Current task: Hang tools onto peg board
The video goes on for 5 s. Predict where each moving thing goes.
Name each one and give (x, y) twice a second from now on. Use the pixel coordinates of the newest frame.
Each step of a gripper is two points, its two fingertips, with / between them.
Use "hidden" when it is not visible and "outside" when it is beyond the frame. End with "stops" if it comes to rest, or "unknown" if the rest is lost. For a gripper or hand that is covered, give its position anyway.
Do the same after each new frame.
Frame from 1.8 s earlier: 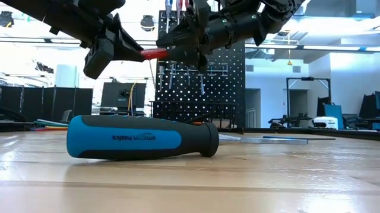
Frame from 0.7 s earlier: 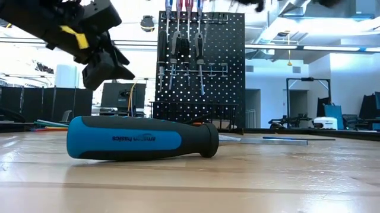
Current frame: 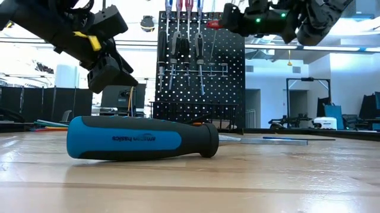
red T-handle hex key: (215, 34) (213, 47) (214, 62) (212, 69) stops
robot's left gripper: (133, 70)/(137, 82) (133, 70)/(137, 82) (133, 70)/(137, 82) (133, 71)/(137, 83) (143, 86)/(145, 94) (177, 110)/(183, 113) (189, 147)/(193, 150) (192, 143)/(192, 143) (191, 97)/(191, 97) (191, 127)/(193, 130) (191, 157)/(191, 158)
robot's right gripper: (220, 22)/(221, 23) (217, 35)/(219, 35) (217, 50)/(220, 51) (217, 25)/(225, 27) (223, 55)/(225, 61) (232, 78)/(240, 79) (242, 76)/(248, 76) (257, 107)/(262, 103) (230, 84)/(235, 94) (233, 93)/(238, 100) (233, 94)/(237, 100)

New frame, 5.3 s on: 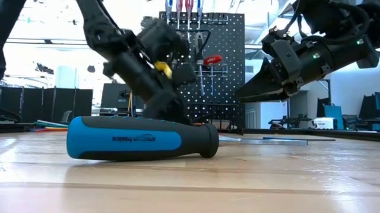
red T-handle hex key: hidden hidden (209, 124) (209, 97) (208, 69) (207, 61) (207, 60) (206, 60) (210, 56) (218, 52) (226, 47)
robot's left gripper: (195, 140)/(195, 140) (193, 137)/(196, 141) (191, 146)/(191, 146) (199, 86)/(199, 86) (199, 68)/(199, 68) (191, 64)/(191, 64) (192, 64)/(192, 64) (191, 64)/(191, 64) (177, 79)/(179, 87) (159, 104)/(160, 116) (159, 104)/(160, 116)
robot's right gripper: (235, 96)/(239, 101) (236, 98)/(240, 103) (237, 95)/(240, 100) (225, 86)/(231, 95) (209, 56)/(213, 68) (206, 57)/(211, 74) (206, 51)/(209, 66) (206, 60)/(208, 67) (218, 52)/(219, 54) (237, 6)/(238, 7) (232, 36)/(233, 36)

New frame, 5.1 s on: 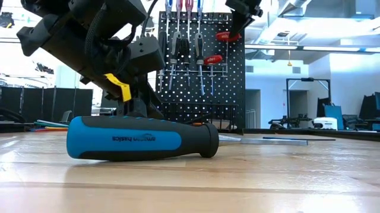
red T-handle hex key: (227, 46) (227, 49) (226, 58) (224, 69) stops
blue T-handle hex key: (295, 138) (295, 138) (295, 138) (295, 138) (295, 138) (289, 139) (278, 140) (285, 143) stops
robot's left gripper: (159, 104)/(160, 116) (159, 105)/(160, 117) (159, 105)/(160, 117) (157, 106)/(158, 119) (156, 106)/(157, 119) (163, 112)/(164, 124) (165, 110)/(167, 122) (170, 107)/(171, 118) (174, 110)/(176, 120) (219, 125)/(219, 125) (217, 152)/(217, 152)
robot's right gripper: (231, 37)/(232, 37) (230, 41)/(232, 41) (228, 41)/(232, 41) (238, 25)/(239, 27) (297, 93)/(293, 93) (289, 151)/(286, 148) (246, 138)/(246, 138) (236, 119)/(236, 120) (260, 128)/(260, 126) (269, 111)/(270, 110) (284, 111)/(284, 111)

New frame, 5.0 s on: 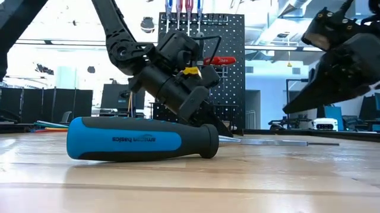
blue T-handle hex key: (283, 141) (283, 141) (283, 140) (295, 106) (278, 60) (234, 23) (214, 14) (212, 20) (210, 26) (209, 30) (209, 31)
robot's left gripper: (217, 152)/(217, 152) (215, 156)/(215, 156) (216, 151)/(216, 151) (185, 94)/(185, 94) (154, 100)/(154, 100) (153, 99)/(153, 99) (152, 102)/(152, 102) stops
robot's right gripper: (284, 111)/(284, 111) (299, 147)/(300, 144) (307, 158)/(307, 158) (303, 120)/(303, 120) (257, 46)/(257, 46) (226, 16)/(226, 16) (214, 21)/(215, 21) (214, 33)/(214, 33) (213, 44)/(213, 44) (208, 51)/(212, 53) (207, 32)/(214, 34)

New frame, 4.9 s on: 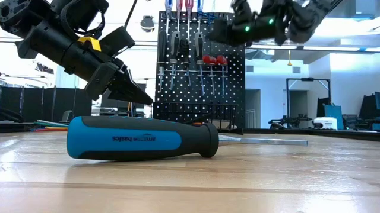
large blue and black screwdriver: (166, 138) (166, 138) (166, 138) (167, 138) (169, 138) (170, 138) (224, 78) (273, 3) (260, 0) stops
robot's left gripper: (151, 103)/(151, 103) (150, 104)/(150, 104) (150, 104)/(150, 104) (147, 108)/(147, 108) (144, 112)/(144, 112) (144, 112)/(144, 112) (143, 112)/(143, 112) (165, 83)/(165, 83) (185, 28)/(185, 26) (239, 5)/outside outside
robot's right gripper: (205, 37)/(213, 39) (217, 13)/(221, 16) (235, 62)/(227, 66) (179, 85)/(174, 85) (177, 107)/(163, 110) (187, 168)/(175, 162) (212, 86)/(211, 86) outside outside outside outside

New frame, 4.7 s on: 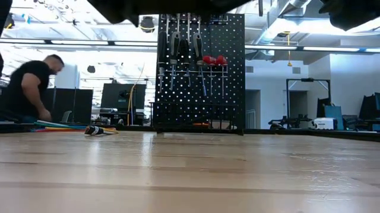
large blue and black screwdriver: (260, 0) (262, 0) (263, 0) (263, 0) (265, 0) (273, 16) hidden hidden hidden hidden hidden
robot's left gripper: outside outside outside outside outside outside (226, 36)/(226, 36) (142, 65)/(142, 65) (151, 76)/(151, 76) (150, 93)/(150, 93) (152, 87)/(152, 87)
robot's right gripper: outside outside outside outside outside outside outside (302, 42)/(291, 56) outside outside (303, 104)/(302, 104)

